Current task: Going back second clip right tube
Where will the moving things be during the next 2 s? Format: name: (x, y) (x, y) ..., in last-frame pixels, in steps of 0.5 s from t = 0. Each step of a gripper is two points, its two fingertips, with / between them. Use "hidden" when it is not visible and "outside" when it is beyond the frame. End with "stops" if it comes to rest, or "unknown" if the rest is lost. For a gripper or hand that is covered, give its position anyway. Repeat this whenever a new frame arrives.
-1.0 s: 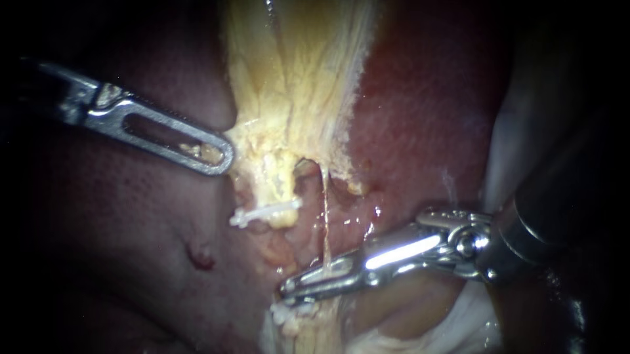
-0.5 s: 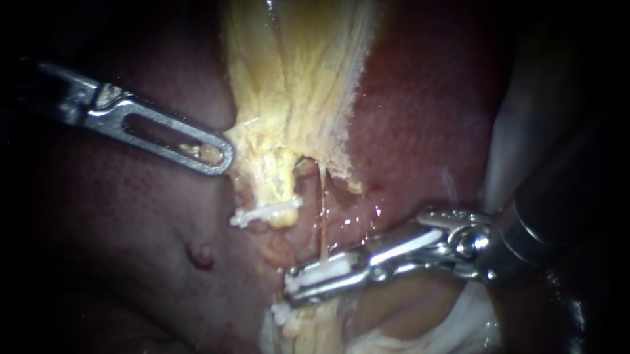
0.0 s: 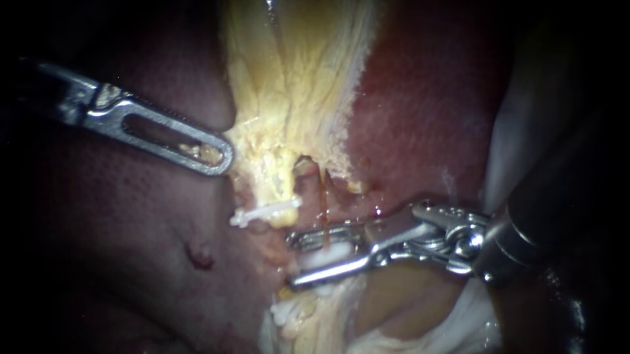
white surgical clip: (265, 212) (265, 212) (265, 212) (275, 213) (291, 213)
left gripper: (231, 160)/(228, 164) (230, 161)/(227, 165) (229, 162)/(226, 166) (241, 164)/(238, 167) (262, 167)/(260, 170)
right gripper: (288, 239)/(289, 283) (316, 205)/(314, 252) (359, 174)/(360, 232) (381, 166)/(385, 229) (389, 173)/(394, 237)

